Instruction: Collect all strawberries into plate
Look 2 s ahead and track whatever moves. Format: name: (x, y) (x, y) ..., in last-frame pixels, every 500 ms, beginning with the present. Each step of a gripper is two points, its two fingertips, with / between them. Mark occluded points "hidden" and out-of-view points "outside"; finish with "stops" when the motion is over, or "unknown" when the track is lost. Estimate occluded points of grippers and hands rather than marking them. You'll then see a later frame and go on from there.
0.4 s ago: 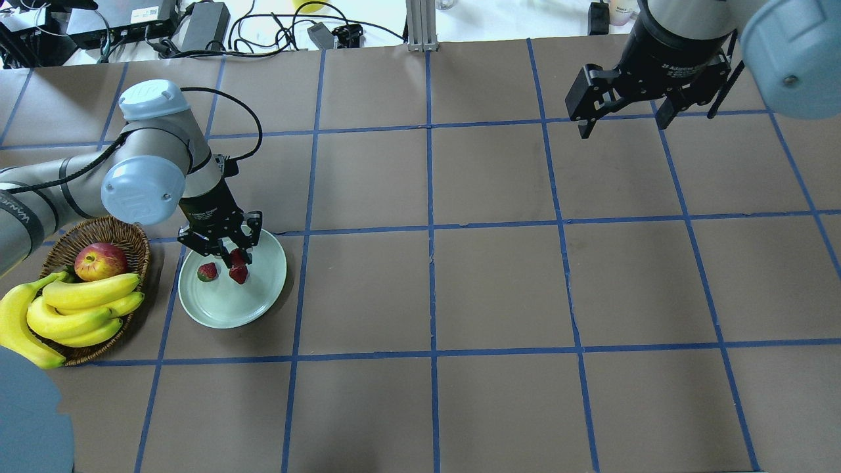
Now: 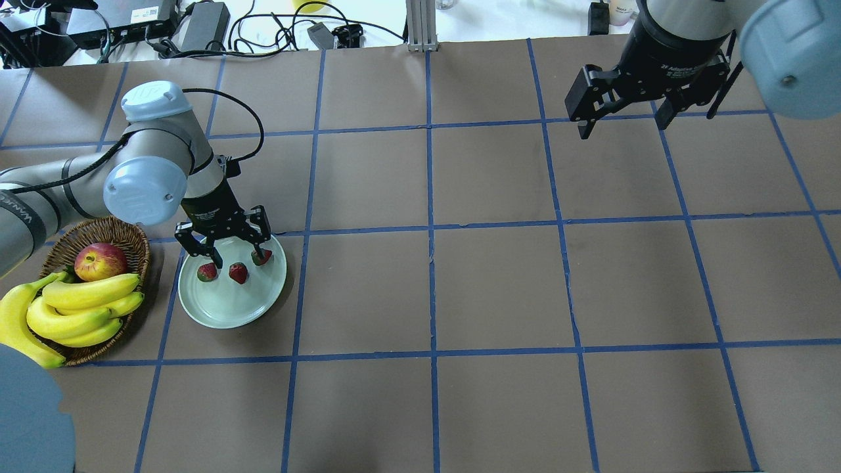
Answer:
robot's left gripper: (225, 267)/(260, 258) (198, 212)/(250, 201) (163, 151)/(226, 140) (163, 151)/(232, 139) (164, 164)/(234, 157)

